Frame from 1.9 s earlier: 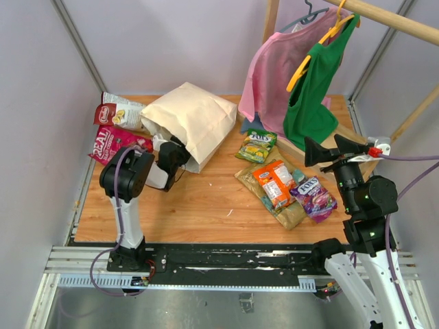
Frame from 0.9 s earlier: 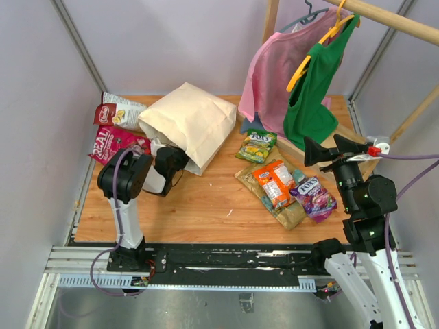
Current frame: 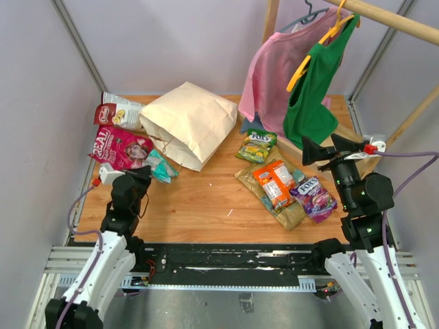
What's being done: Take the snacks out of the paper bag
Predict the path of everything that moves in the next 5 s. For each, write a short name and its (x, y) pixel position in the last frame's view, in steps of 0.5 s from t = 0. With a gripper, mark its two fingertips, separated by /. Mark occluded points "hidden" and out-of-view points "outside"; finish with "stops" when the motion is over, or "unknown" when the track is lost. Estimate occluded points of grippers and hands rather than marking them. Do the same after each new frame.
paper bag: (190, 125) (195, 104) (196, 99) (197, 99) (197, 99) (197, 99) (197, 99) (197, 99) (197, 99) (196, 107) (199, 123)
small teal snack packet: (160, 167) (141, 191) (131, 195) (124, 193) (118, 189) (122, 185) (126, 185) stops
blue snack bag: hidden (203, 106) (203, 106) (204, 106) (204, 106) (204, 106) (204, 106) (204, 106) (204, 106) (204, 110) (207, 119)
robot's left gripper: (148, 166)/(148, 166) (127, 190)/(127, 190) (91, 193)/(91, 192) (93, 198)/(93, 198) (95, 195)/(95, 194) (109, 189)/(108, 167) (91, 159)/(95, 133) (138, 127)/(152, 116) (150, 111)/(169, 102) (157, 111)/(162, 109) (177, 138)/(177, 138)
robot's right gripper: (304, 135)/(331, 133) (302, 135)/(329, 133) (301, 136)/(328, 133) (301, 137)/(329, 134) (301, 137)/(328, 134) (301, 138)/(328, 134) (298, 138)/(325, 134) (290, 138)/(315, 134) (233, 147)/(255, 135) (218, 148)/(239, 134) (220, 153)/(241, 139)

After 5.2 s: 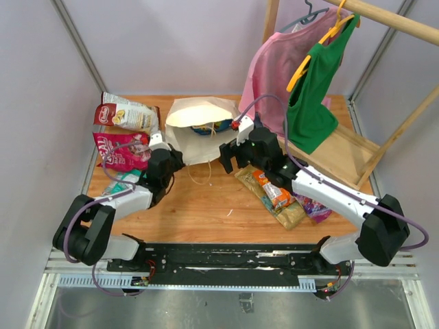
robot's left gripper: (181, 152)/(181, 152) (190, 160)/(190, 159) (190, 156)/(191, 155) (190, 158)/(191, 157) (192, 153)/(193, 153) (195, 150)/(196, 150) (196, 159)/(196, 158) (196, 158)/(197, 157) (196, 157)/(197, 157) stops
robot's right gripper: (219, 158)/(238, 146) (199, 167)/(210, 159) (198, 144)/(207, 139) (190, 110)/(201, 103) (199, 122)/(211, 115) (195, 134)/(209, 126) (193, 143)/(209, 132) (197, 138)/(211, 126) (197, 141)/(209, 130) (202, 138)/(211, 128) (211, 136)/(211, 135)

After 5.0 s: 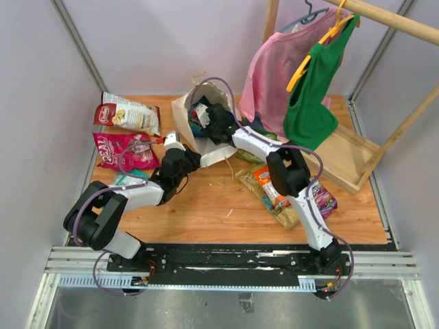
paper bag: (206, 125) (213, 133) (217, 134) (213, 130) (211, 130) (206, 138) (201, 138) (198, 138) stops
blue snack bag: (208, 121) (218, 132) (230, 138) (230, 147) (233, 173) (235, 215) (237, 221) stops
robot's left gripper: (199, 155)/(200, 154) (199, 141)/(200, 140) (198, 138)/(200, 137) (185, 124)/(196, 121) (168, 128)/(190, 125) (165, 148)/(187, 145) (155, 166)/(177, 161) (151, 166)/(172, 161) (155, 173)/(176, 168) (154, 158)/(175, 152) (140, 135)/(164, 127)
robot's right gripper: (212, 137)/(213, 136) (216, 139)/(216, 138) (221, 131)/(221, 130) (227, 125)/(227, 124) (229, 139)/(229, 139) (236, 147)/(236, 146) (223, 187)/(241, 171) (210, 182)/(228, 165) (210, 170)/(218, 161) (221, 151)/(223, 150) (209, 118)/(210, 118)

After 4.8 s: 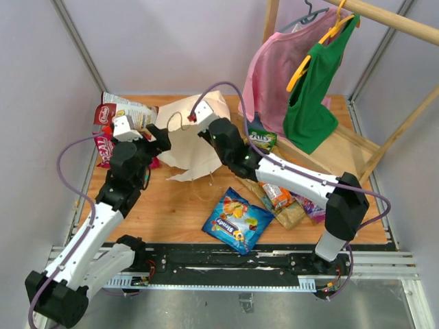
paper bag: (193, 135) (199, 144) (205, 150) (205, 138) (204, 132) (205, 134) (207, 133) (200, 138) (192, 140) (199, 124) (199, 120)
robot's left gripper: (142, 136)/(165, 128) (128, 112)/(154, 104) (137, 112)/(164, 106) (163, 165)/(182, 161) (169, 176)/(186, 169) (156, 130)/(178, 124) (154, 136)/(177, 131) (150, 137)/(173, 131) (145, 136)/(169, 129) (144, 140)/(166, 133) (152, 149)/(173, 142)
robot's right gripper: (213, 125)/(214, 124) (213, 114)/(215, 113) (207, 108)/(227, 104) (229, 74)/(254, 62) (224, 144)/(246, 135) (238, 135)/(258, 138) (243, 125)/(248, 127) (240, 123)/(241, 123) (220, 122)/(221, 122) (240, 104)/(240, 104) (235, 114)/(237, 112)

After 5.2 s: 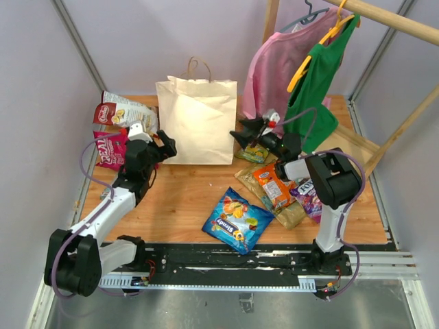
paper bag: (197, 121) (204, 118) (202, 117) (200, 117) (202, 123) (202, 128) (204, 116) stops
green tank top with yellow hanger: (316, 86) (316, 86) (317, 84) (322, 75) stops
robot's left gripper: (152, 146)/(173, 140) (158, 147)/(179, 142) (153, 117)/(175, 113) (158, 98)/(178, 92) (168, 121)/(185, 114) (169, 122)/(185, 115) (160, 118)/(176, 110) (163, 142)/(177, 131) (171, 142)/(181, 133) (174, 135)/(179, 131) (177, 133)/(177, 133)
robot's right gripper: (230, 131)/(238, 121) (232, 138)/(247, 121) (229, 110)/(249, 106) (231, 118)/(249, 120) (228, 116)/(239, 120) (231, 124)/(231, 124) (233, 104)/(233, 104) (233, 109)/(233, 109) stops

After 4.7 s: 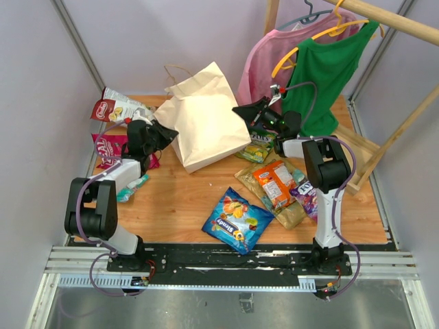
paper bag: (205, 119) (205, 119) (206, 120) (205, 121) (203, 130) (207, 135) (216, 131) (222, 125) (224, 117) stops
robot's left gripper: (176, 134)/(178, 132) (174, 136)/(179, 132) (172, 141)/(183, 133) (185, 137)/(185, 137) (165, 124)/(171, 121) (151, 121)/(166, 114) (159, 123)/(171, 129) (160, 133)/(164, 140) (159, 132)/(163, 138) (151, 106)/(163, 118) (160, 124)/(166, 135)
robot's right gripper: (233, 108)/(233, 108) (233, 108)/(233, 108) (233, 108)/(233, 108) (234, 108)/(234, 108) (236, 120)/(236, 120) (237, 116)/(237, 115) (241, 103)/(241, 103) (251, 91)/(251, 91) (251, 88)/(251, 88) stops

